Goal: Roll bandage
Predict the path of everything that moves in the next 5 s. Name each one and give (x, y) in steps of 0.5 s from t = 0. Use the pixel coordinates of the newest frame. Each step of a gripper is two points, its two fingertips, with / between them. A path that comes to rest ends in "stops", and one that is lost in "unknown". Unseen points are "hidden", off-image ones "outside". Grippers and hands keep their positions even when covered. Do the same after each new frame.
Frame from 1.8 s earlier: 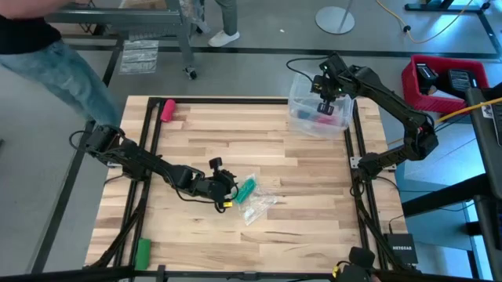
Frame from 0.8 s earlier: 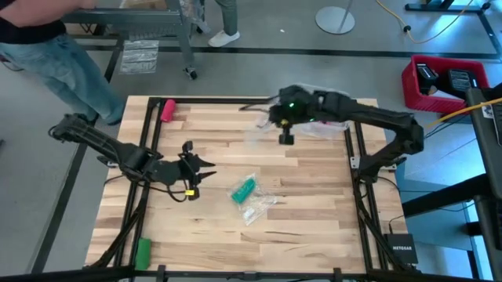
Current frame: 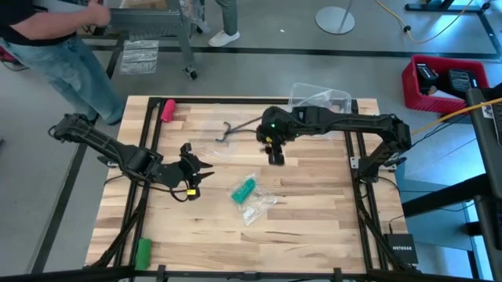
green bandage roll in clear bag: (252, 198) (252, 198) (251, 198) (251, 197) (250, 196) (255, 195) (279, 164) (302, 108) (309, 114) (308, 119) (308, 121)
robot's left gripper: (212, 165)/(214, 171) (220, 178)/(221, 183) (232, 180)/(234, 185) (237, 178)/(238, 183) (236, 182)/(237, 186) (235, 182)/(237, 186) (225, 165)/(227, 170) stops
robot's right gripper: (260, 149)/(259, 141) (259, 196)/(256, 185) (266, 214)/(263, 204) (262, 216)/(258, 206) (259, 201)/(257, 193) (259, 201)/(259, 200) (280, 154)/(280, 153) (314, 92)/(314, 92) (318, 106)/(318, 105) (315, 110)/(315, 110) (317, 109)/(322, 102)

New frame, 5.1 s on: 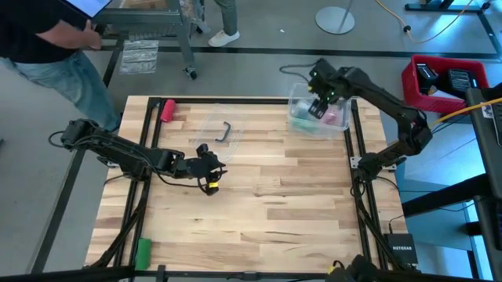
clear plastic lid with black handle: (219, 134) (219, 134) (219, 134) (216, 135) (214, 137) (222, 140) (232, 139) (241, 136) (247, 133) stops
robot's left gripper: (225, 165)/(227, 170) (222, 150)/(224, 155) (213, 154)/(214, 158) (215, 156)/(215, 161) (216, 159)/(216, 159) (222, 158)/(222, 158) (228, 158)/(228, 158) (235, 153)/(235, 153) (237, 148)/(237, 148) stops
robot's right gripper: (318, 107)/(325, 99) (282, 107)/(286, 96) (257, 154)/(257, 141) (258, 168)/(259, 155) (255, 170)/(256, 159) (255, 173)/(256, 161) (254, 171)/(256, 159) (253, 159)/(256, 147) (249, 148)/(252, 137) (247, 138)/(251, 129) (249, 136)/(249, 134)

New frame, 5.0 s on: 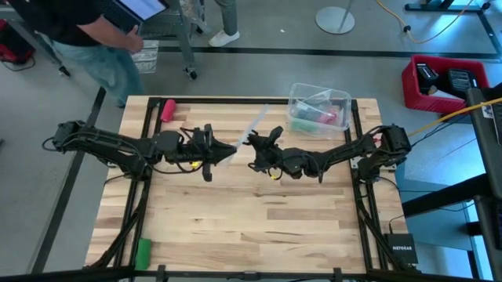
clear plastic lid with black handle: (246, 135) (254, 124) (283, 92) (311, 87) (320, 95) (319, 99) (319, 101) stops
robot's left gripper: (237, 149)/(237, 151) (221, 133)/(222, 141) (215, 134)/(216, 141) (220, 138)/(222, 145) (223, 138)/(225, 145) (224, 138)/(225, 145) (224, 138)/(225, 145) (224, 138)/(226, 144) (224, 143)/(226, 150) stops
robot's right gripper: (249, 136)/(249, 134) (255, 127)/(255, 126) (282, 96)/(283, 94) (314, 93)/(315, 91) (323, 99)/(323, 98) (320, 100)/(320, 99) (321, 104)/(321, 103) (320, 107)/(321, 105) (318, 113)/(318, 111) (319, 113)/(320, 106) (317, 103)/(320, 95)

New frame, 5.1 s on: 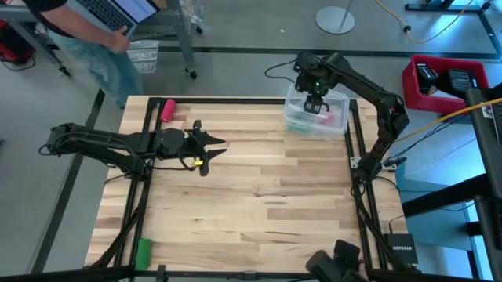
robot's right gripper: (316, 101)/(318, 93) (316, 93)/(323, 88) (324, 93)/(331, 88) (326, 94)/(333, 89) (337, 112)/(344, 107) (343, 118)/(349, 112) (343, 108)/(350, 102) (304, 90)/(311, 86) (295, 84)/(302, 81) stops

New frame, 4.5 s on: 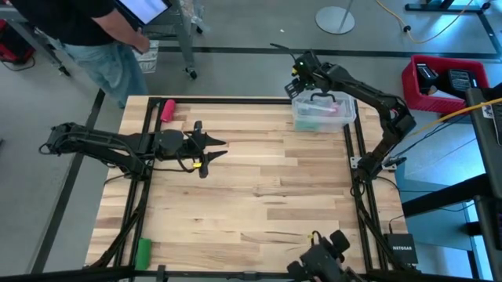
robot's left gripper: (226, 143)/(227, 151) (227, 145)/(228, 152) (218, 134)/(219, 141) (209, 140)/(209, 141) (199, 149)/(199, 149) (194, 145)/(194, 146) stops
robot's right gripper: (296, 84)/(302, 80) (296, 87)/(303, 80) (286, 117)/(288, 110) (305, 126)/(305, 123) (311, 133)/(311, 133) (312, 138)/(312, 138) stops

